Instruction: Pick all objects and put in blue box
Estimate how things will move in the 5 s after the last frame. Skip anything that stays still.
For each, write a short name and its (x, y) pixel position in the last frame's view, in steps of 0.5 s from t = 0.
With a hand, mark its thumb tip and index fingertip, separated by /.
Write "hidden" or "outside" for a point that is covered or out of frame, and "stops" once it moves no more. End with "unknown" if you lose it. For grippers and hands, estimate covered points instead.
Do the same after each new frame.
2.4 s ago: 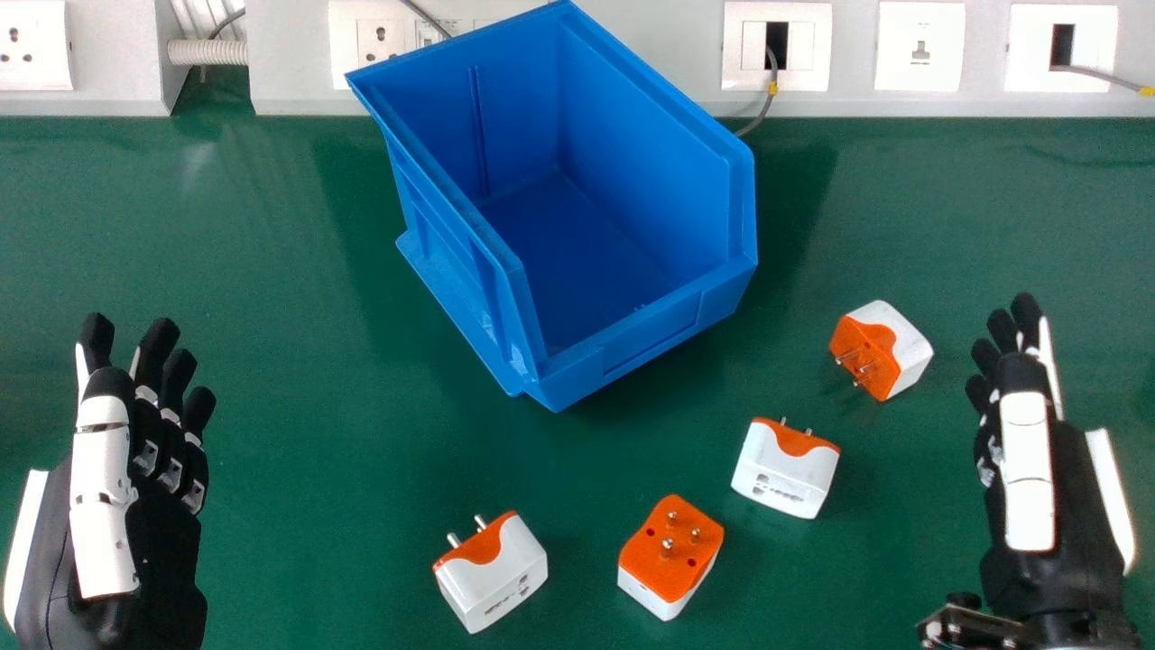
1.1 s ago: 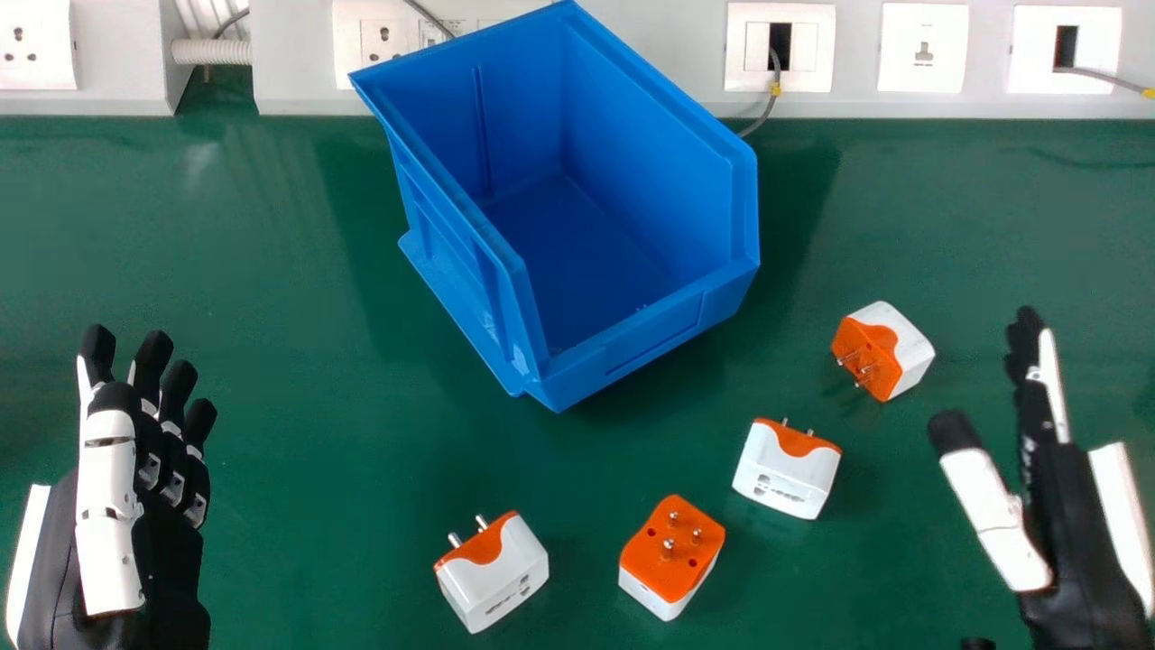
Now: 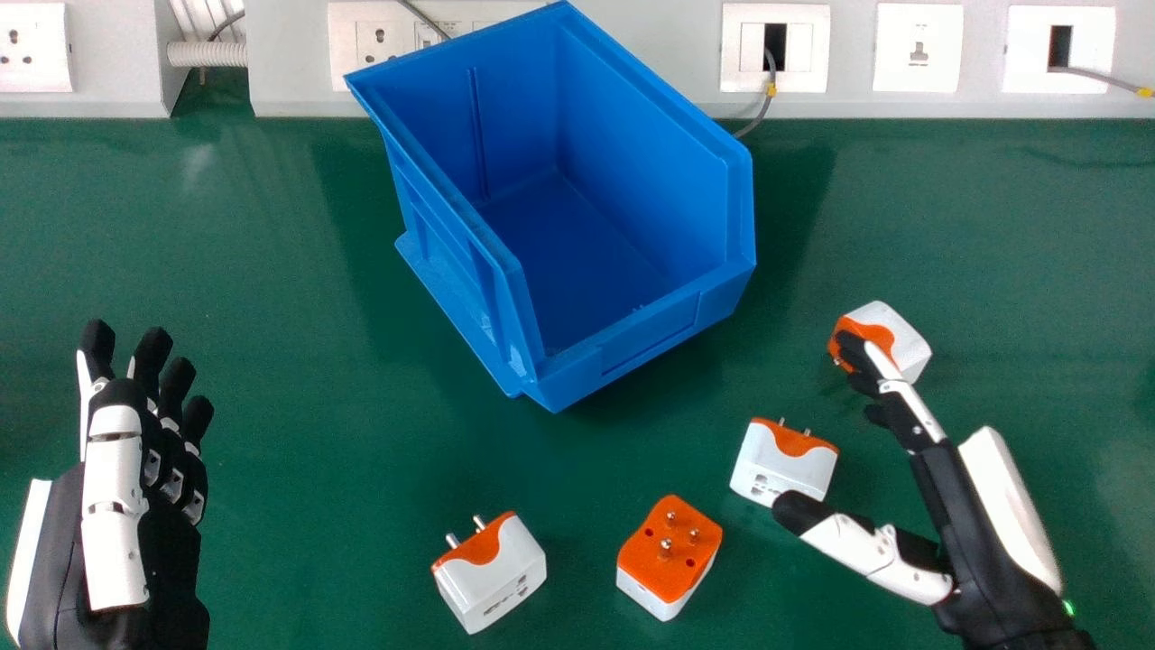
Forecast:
white and orange plug adapter: (785, 468) (785, 468) (785, 468) (785, 468) (785, 468) (789, 469) (794, 472) (798, 478) (803, 468) (818, 482) (868, 432)
left robot hand: (117, 386)/(99, 329) (116, 383)/(99, 325) (115, 379)/(99, 320) (112, 377)/(96, 317) (107, 376)/(91, 316) (101, 373)/(88, 312) (98, 370)/(84, 308) (101, 365)/(85, 303) (96, 372)/(83, 311) (99, 372)/(85, 311) (106, 369)/(90, 308)
right robot hand: (783, 506)/(843, 338) (752, 510)/(805, 356) (742, 520)/(795, 373) (740, 520)/(794, 377) (735, 510)/(787, 372) (752, 519)/(784, 378) (770, 532)/(778, 404) (774, 533)/(780, 424) (774, 524)/(785, 413) (785, 533)/(807, 430) (824, 491)/(858, 372)

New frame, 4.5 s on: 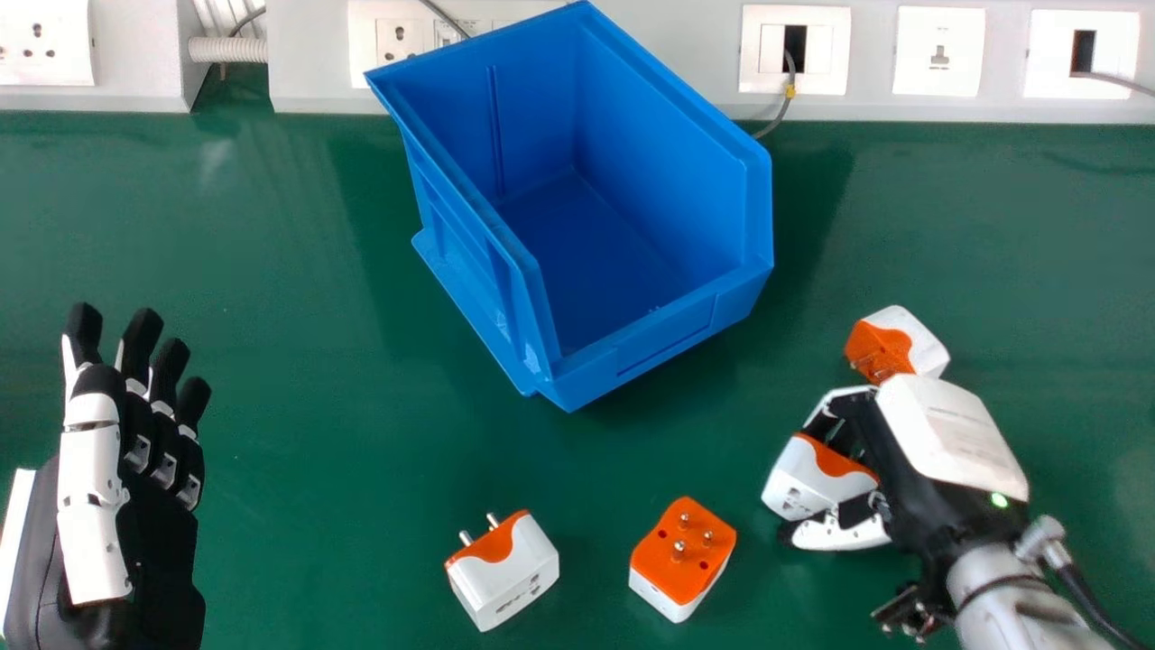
white and orange plug adapter: (818, 482) (868, 432) (823, 323) (689, 220) (603, 160) (600, 177) (598, 193) (552, 218) (529, 229) (523, 236) (520, 240)
left robot hand: (99, 372)/(85, 311) (106, 369)/(90, 308) (113, 369)/(95, 308) (115, 371)/(97, 310) (112, 378)/(96, 316) (117, 382)/(101, 322) (122, 387)/(106, 328) (131, 374)/(112, 314) (143, 362)/(123, 303) (152, 358)/(132, 298) (152, 370)/(132, 311)
right robot hand: (785, 533)/(807, 430) (824, 491)/(858, 372) (776, 389)/(810, 260) (653, 286)/(673, 157) (586, 223)/(590, 106) (581, 235)/(583, 124) (577, 247)/(577, 143) (535, 209)/(573, 68) (536, 195)/(589, 20) (625, 358)/(674, 163) (668, 599)/(731, 388)

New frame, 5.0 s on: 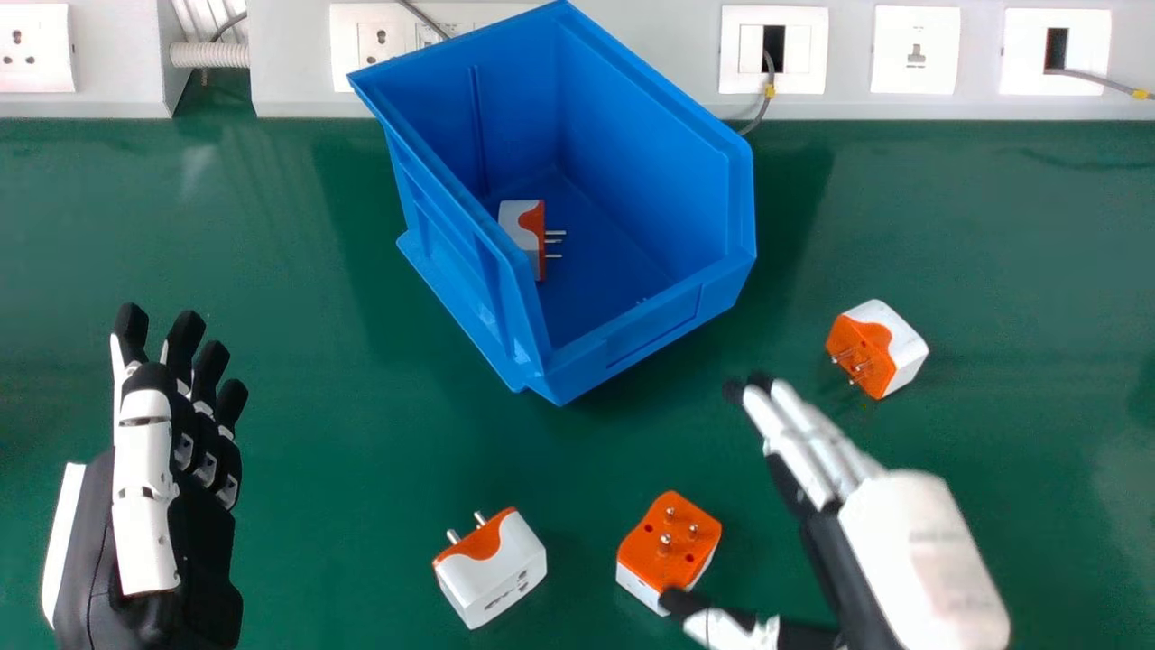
white and orange plug adapter: (671, 556) (671, 556) (671, 556) (665, 554) (667, 540) (672, 519) (685, 518) (722, 501) (697, 288) (624, 187) (606, 201)
left robot hand: (152, 370)/(132, 311) (153, 370)/(134, 311) (148, 365)/(130, 305) (133, 360)/(118, 300) (121, 354)/(108, 294) (113, 349)/(100, 288) (110, 342)/(99, 283) (111, 339)/(100, 280) (116, 342)/(103, 282) (119, 354)/(104, 295) (117, 364)/(102, 305)
right robot hand: (668, 599)/(731, 388) (635, 648)/(680, 475) (624, 648)/(671, 486) (617, 622)/(665, 456) (615, 585)/(670, 428) (628, 568)/(665, 441) (646, 578)/(672, 459) (680, 573)/(710, 437) (655, 370)/(681, 222) (597, 264)/(608, 125) (594, 275)/(596, 143)

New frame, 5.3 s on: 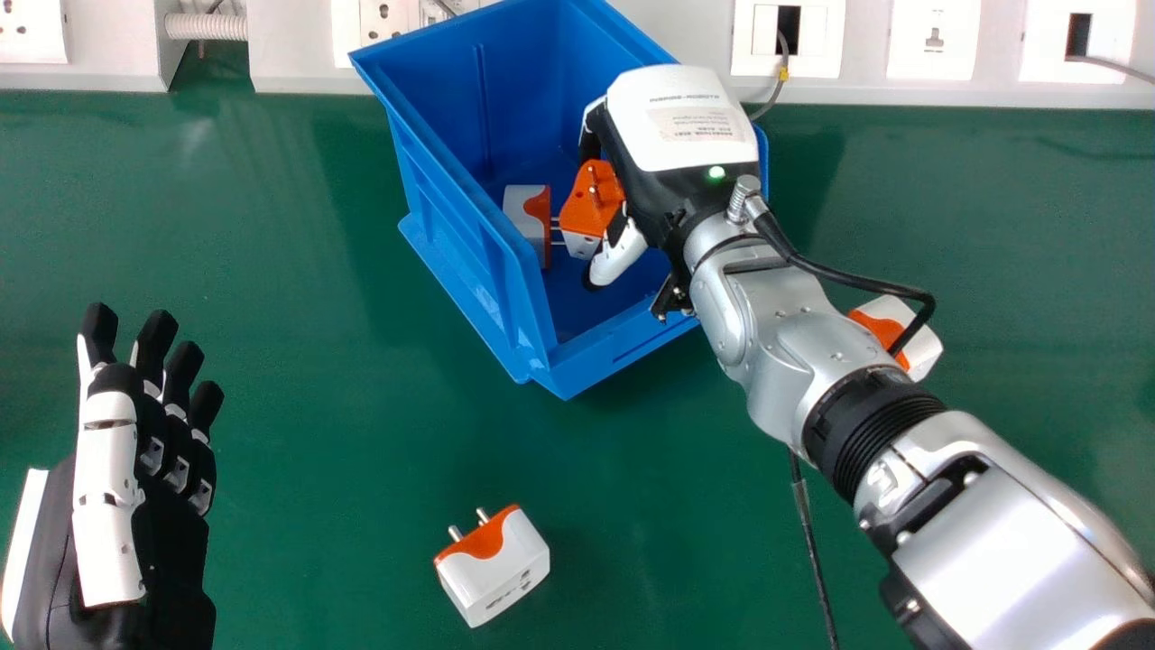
white and orange plug adapter: (596, 209) (606, 246) (605, 249) stops
left robot hand: (115, 370)/(101, 311) (119, 359)/(103, 298) (122, 356)/(107, 295) (125, 353)/(111, 293) (128, 350)/(115, 291) (128, 347)/(114, 287) (122, 346)/(110, 286) (117, 348)/(105, 289) (112, 352)/(101, 293) (107, 356)/(96, 296) (102, 359)/(90, 299)
right robot hand: (592, 282)/(588, 153) (581, 264)/(583, 123) (661, 323)/(698, 174) (741, 383)/(814, 225) (821, 442)/(929, 276) (829, 409)/(938, 271) (822, 415)/(920, 294) (817, 409)/(918, 297) (816, 399)/(917, 288) (824, 383)/(914, 288) (838, 363)/(909, 292)

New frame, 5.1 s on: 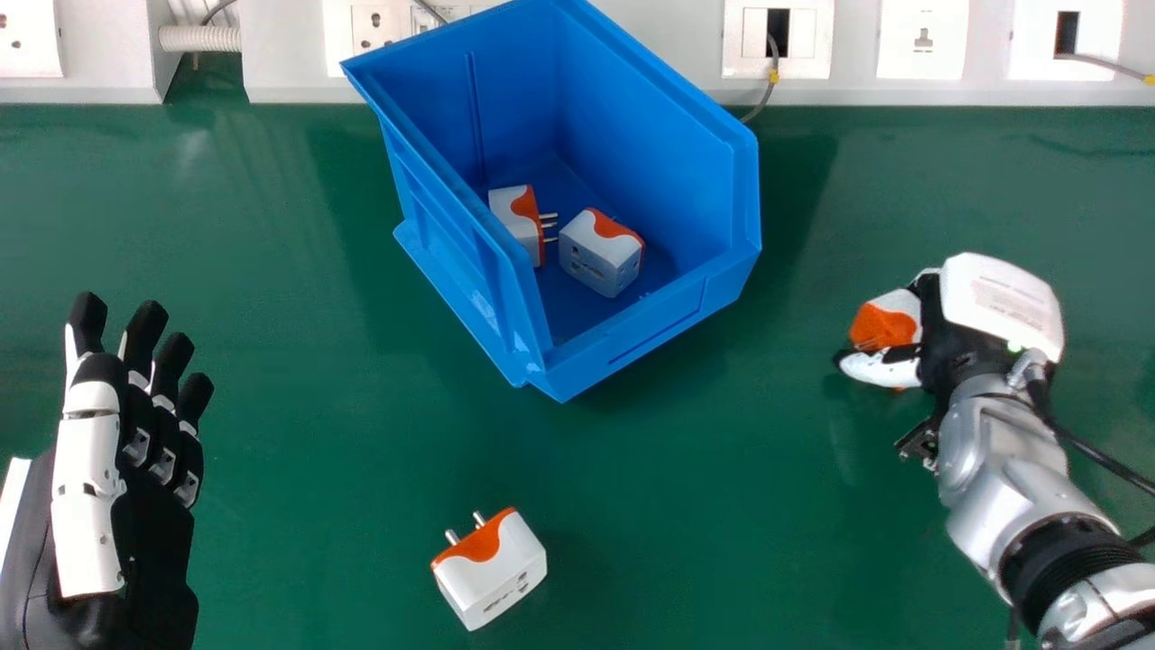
white and orange plug adapter: (895, 339) (897, 341) (868, 332) (793, 309) (718, 285) (633, 170) (594, 157) (588, 188) (558, 268) (570, 282) (587, 282)
left robot hand: (101, 359)/(88, 300) (99, 358)/(87, 298) (103, 356)/(90, 296) (115, 354)/(102, 294) (126, 352)/(114, 292) (132, 363)/(115, 303) (123, 376)/(108, 318) (130, 383)/(114, 325) (134, 374)/(115, 313) (147, 367)/(128, 307) (161, 362)/(141, 303)
right robot hand: (841, 359)/(908, 292) (845, 372)/(908, 292) (818, 365)/(879, 280) (735, 354)/(788, 247) (653, 343)/(697, 215) (576, 224)/(615, 107) (549, 213)/(572, 105) (554, 237)/(572, 137) (507, 196)/(565, 76) (517, 177)/(596, 33) (563, 229)/(650, 52)

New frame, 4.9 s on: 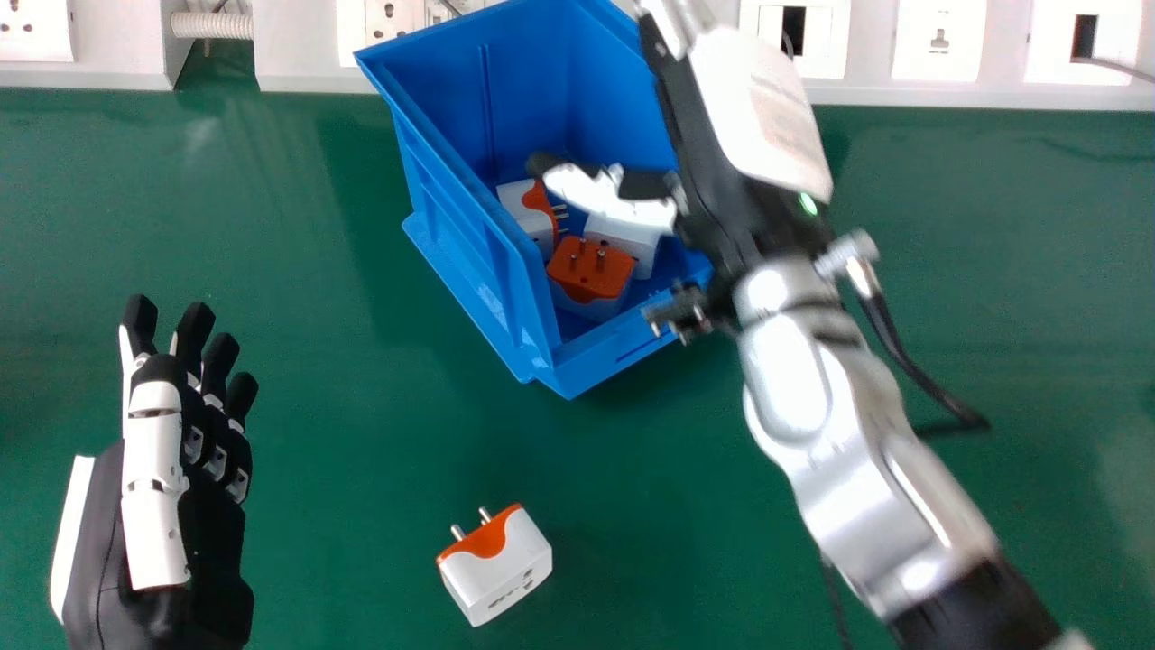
left robot hand: (159, 361)/(141, 303) (168, 365)/(141, 303) (167, 373)/(140, 313) (163, 373)/(138, 312) (151, 378)/(128, 318) (142, 378)/(122, 317) (137, 375)/(117, 313) (130, 374)/(110, 312) (131, 370)/(109, 308) stops
right robot hand: (536, 166)/(628, 4) (670, 478)/(740, 247) (611, 624)/(606, 436) (559, 648)/(477, 518) (498, 640)/(399, 484) (482, 637)/(395, 469) (499, 640)/(417, 492) (512, 641)/(439, 507) (510, 629)/(449, 512) (507, 617)/(459, 516) (505, 610)/(466, 518)

